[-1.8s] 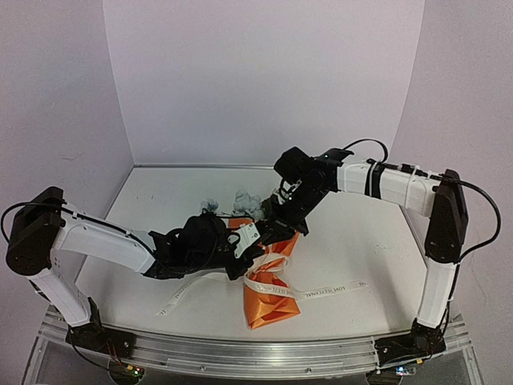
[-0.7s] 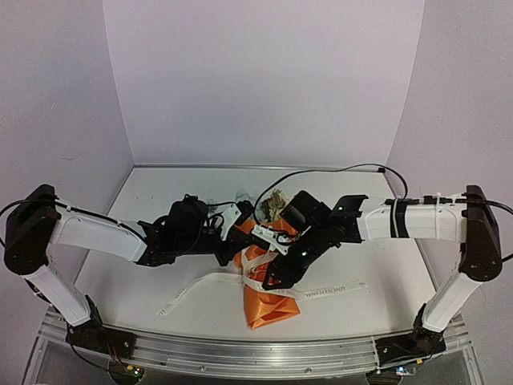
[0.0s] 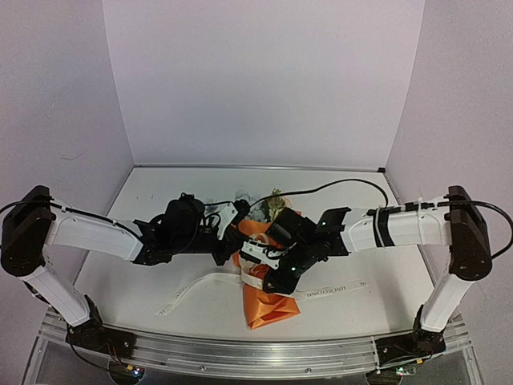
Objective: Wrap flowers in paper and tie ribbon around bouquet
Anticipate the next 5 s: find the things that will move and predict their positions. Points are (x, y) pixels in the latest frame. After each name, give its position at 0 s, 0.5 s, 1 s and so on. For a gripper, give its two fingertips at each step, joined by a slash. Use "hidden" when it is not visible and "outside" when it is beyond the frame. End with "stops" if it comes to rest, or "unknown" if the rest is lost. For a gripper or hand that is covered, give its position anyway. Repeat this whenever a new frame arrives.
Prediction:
left gripper: (251, 238)/(250, 241) (247, 240)/(246, 243) (248, 238)/(248, 241) (254, 252)/(254, 255) (273, 283)/(273, 289) (286, 295)/(286, 302) (275, 275)/(276, 280) (265, 254)/(267, 259) (269, 259)/(268, 262) stops
right gripper: (262, 288)/(265, 292) (269, 276)/(271, 280) (273, 262)/(274, 266) stops

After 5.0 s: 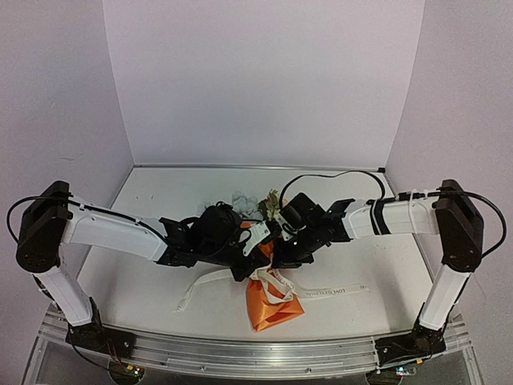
left gripper: (271, 260)/(269, 263) (271, 266)/(269, 269) (269, 272)/(267, 275) (269, 272)/(267, 275) (269, 272)/(267, 275) (269, 272)/(267, 275) (269, 272)/(267, 276) (269, 270)/(268, 274) (269, 266)/(269, 270) stops
right gripper: (271, 265)/(273, 268) (271, 262)/(273, 266) (271, 259)/(277, 265) (275, 252)/(280, 258) (274, 253)/(278, 259) (273, 255)/(277, 261) (275, 258)/(278, 262) (277, 260)/(279, 264) stops

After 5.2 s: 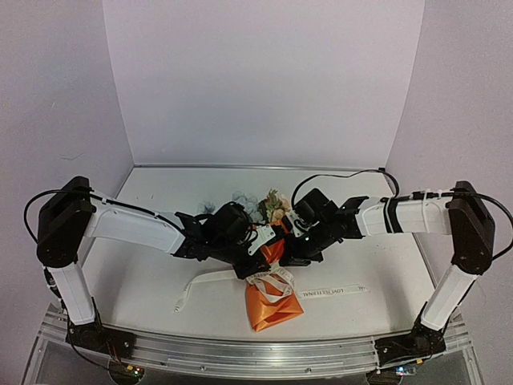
cream printed ribbon: (271, 282) (271, 282) (270, 280) (269, 277) (269, 277) (269, 277) (267, 276) (265, 275) (261, 274) (255, 274) (254, 274)
left gripper: (270, 265)/(269, 268) (269, 263)/(267, 266) (261, 256)/(260, 259) (253, 249)/(252, 252) (252, 246)/(251, 250) (252, 246)/(251, 249) (249, 250)/(248, 253) (243, 254)/(241, 258) (232, 259)/(230, 263) (213, 261)/(211, 265) (204, 257)/(202, 261)
right gripper: (278, 262)/(281, 265) (279, 263)/(281, 266) (282, 262)/(285, 266) (285, 260)/(289, 265) (282, 275)/(288, 281) (275, 288)/(282, 293) (280, 287)/(284, 292) (286, 279)/(289, 283) (287, 269)/(289, 273) (288, 274)/(291, 278) (306, 280)/(308, 284)

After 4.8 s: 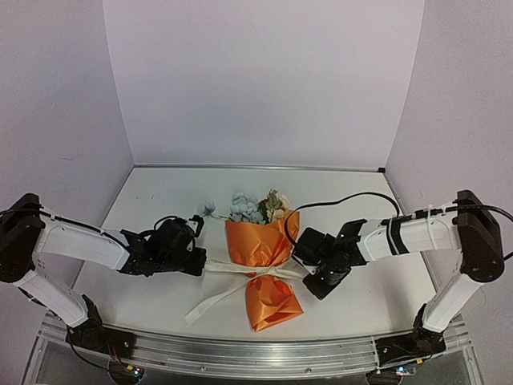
left gripper: (207, 257)/(205, 261) (197, 255)/(196, 259) (188, 251)/(186, 255) (181, 242)/(180, 245) (192, 242)/(191, 247) (198, 233)/(200, 239) (214, 240)/(215, 247) (230, 247)/(231, 255) (242, 252)/(242, 260) (251, 257)/(251, 263) (252, 258)/(252, 264)
right gripper: (302, 279)/(305, 283) (313, 282)/(315, 286) (315, 286)/(317, 290) (301, 296)/(304, 300) (302, 291)/(308, 299) (281, 257)/(287, 265) (276, 260)/(283, 268) (270, 262)/(279, 270) (268, 265)/(277, 272) (268, 270)/(277, 275) (268, 271)/(276, 276)

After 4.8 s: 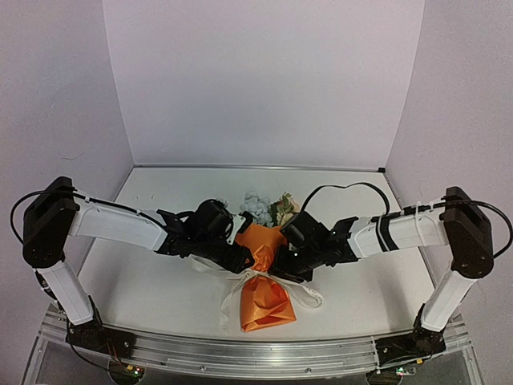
left gripper: (252, 257)/(252, 264) (252, 258)/(251, 264) (250, 258)/(249, 263) (248, 258)/(246, 261) (247, 258)/(245, 261) (246, 258)/(245, 261) (247, 256)/(247, 262) (224, 249)/(221, 258) (219, 258)/(216, 267) stops
right gripper: (268, 271)/(277, 276) (268, 271)/(275, 275) (269, 270)/(273, 274) (278, 271)/(281, 275) (293, 272)/(295, 276) (313, 271)/(315, 275) (317, 266)/(322, 274) (312, 278)/(319, 285) (308, 293)/(316, 299) (309, 291)/(316, 297) (311, 285)/(317, 291)

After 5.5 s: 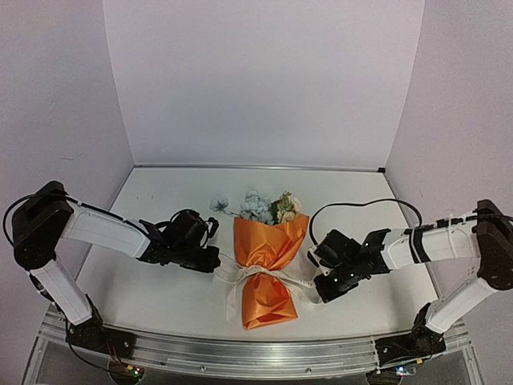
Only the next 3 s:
flower bouquet in orange wrap: (266, 257) (270, 257) (270, 256) (269, 255) (267, 254) (264, 250) (260, 245)
cream printed ribbon: (264, 277) (265, 275) (263, 274) (261, 273) (259, 272) (258, 268) (256, 263)
left gripper: (220, 261)/(219, 265) (214, 260)/(212, 265) (209, 260)/(207, 264) (205, 258)/(203, 262) (201, 256)/(200, 260) (198, 250)/(197, 254) (195, 243)/(193, 247)
right gripper: (313, 279)/(317, 285) (317, 272)/(320, 277) (318, 272)/(320, 276) (316, 271)/(319, 276) (315, 271)/(317, 275) (311, 271)/(313, 276) (306, 272)/(308, 277)

